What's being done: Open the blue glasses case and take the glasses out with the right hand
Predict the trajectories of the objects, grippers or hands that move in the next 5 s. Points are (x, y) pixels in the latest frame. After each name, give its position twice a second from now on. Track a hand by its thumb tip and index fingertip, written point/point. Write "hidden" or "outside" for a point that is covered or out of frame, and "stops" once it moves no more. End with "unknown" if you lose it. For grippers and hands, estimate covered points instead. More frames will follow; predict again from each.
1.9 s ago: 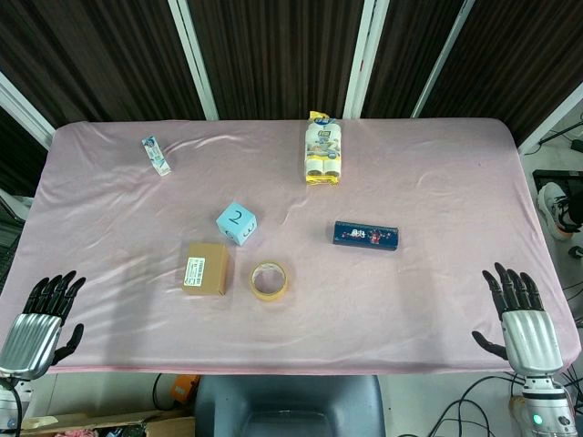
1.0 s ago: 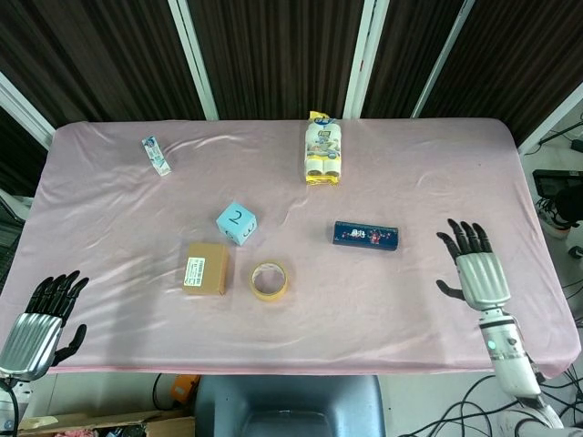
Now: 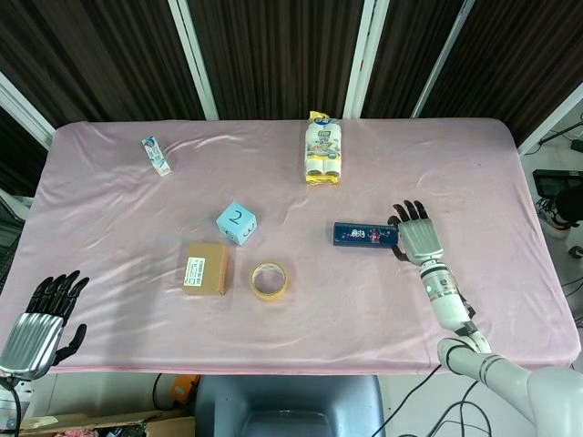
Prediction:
blue glasses case: (365, 235) (367, 237) (367, 235) (367, 228) (367, 224) (366, 224) (366, 224) (366, 224) (359, 225) (344, 237) (339, 260)
thin-framed glasses: hidden hidden hidden (367, 238) (367, 238) (367, 238) (367, 238) (367, 237) (363, 237) (354, 244) (353, 256)
right robot hand: (393, 246)/(389, 222) (396, 245)/(391, 225) (399, 241)/(395, 218) (406, 223)/(404, 184) (402, 213)/(401, 167) (389, 232)/(380, 196) (371, 248)/(359, 222) (356, 251)/(347, 229) (348, 258)/(338, 237) (350, 278)/(336, 256) (376, 301)/(361, 279)

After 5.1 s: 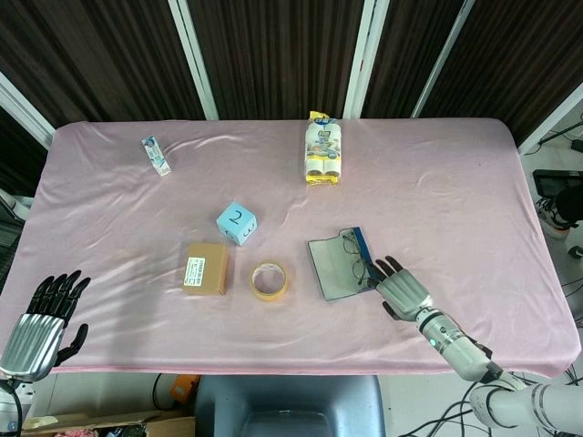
blue glasses case: (342, 264) (368, 279) (384, 270) (386, 270) (386, 269) (386, 269) (387, 269) (387, 269) (387, 269) (382, 270) (382, 261)
thin-framed glasses: (355, 258) (370, 265) (373, 259) (375, 258) (375, 258) (375, 258) (376, 258) (376, 259) (376, 259) (373, 256) (375, 247)
right robot hand: (383, 303)/(368, 281) (414, 294)/(400, 273) (407, 265)/(398, 246) (414, 264)/(403, 240) (386, 254)/(377, 233) (378, 253)/(369, 236) (377, 254)/(369, 237) (376, 253)/(370, 239) (376, 253)/(370, 239) (374, 250)/(369, 236) (376, 241)/(369, 225)

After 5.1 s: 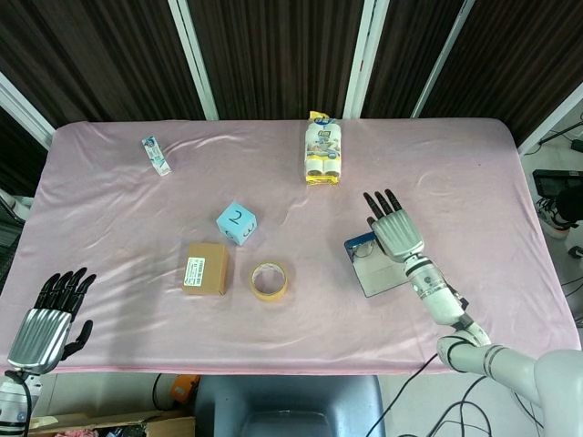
blue glasses case: (383, 259) (382, 259) (382, 258) (394, 248) (413, 235) stops
thin-framed glasses: (375, 245) (375, 251) (383, 279) (387, 287) stops
left robot hand: (89, 321)/(95, 275) (91, 321)/(97, 276) (91, 321)/(97, 275) (93, 322)/(99, 276) stops
right robot hand: (376, 239)/(369, 223) (374, 246)/(366, 230) (375, 244)/(367, 228) (387, 236)/(380, 214) (406, 227)/(397, 193) (407, 258)/(396, 221) (404, 283)/(397, 260) (397, 286)/(392, 269) (393, 283)/(390, 269) (391, 284)/(387, 272) (387, 283)/(385, 275)

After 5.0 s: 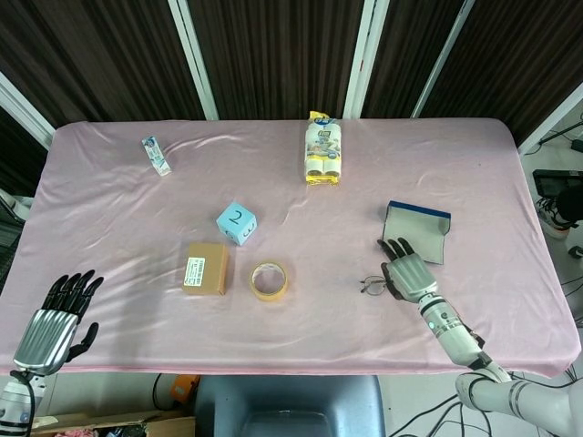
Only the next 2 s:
thin-framed glasses: (388, 286) (363, 271) (324, 257) (313, 255) (313, 255)
left robot hand: (96, 323)/(103, 278) (93, 323)/(99, 277) (88, 321)/(93, 276) stops
right robot hand: (387, 283)/(385, 275) (362, 271)/(360, 264) (322, 256)/(319, 247) (313, 254)/(303, 228) (384, 273)/(376, 232)

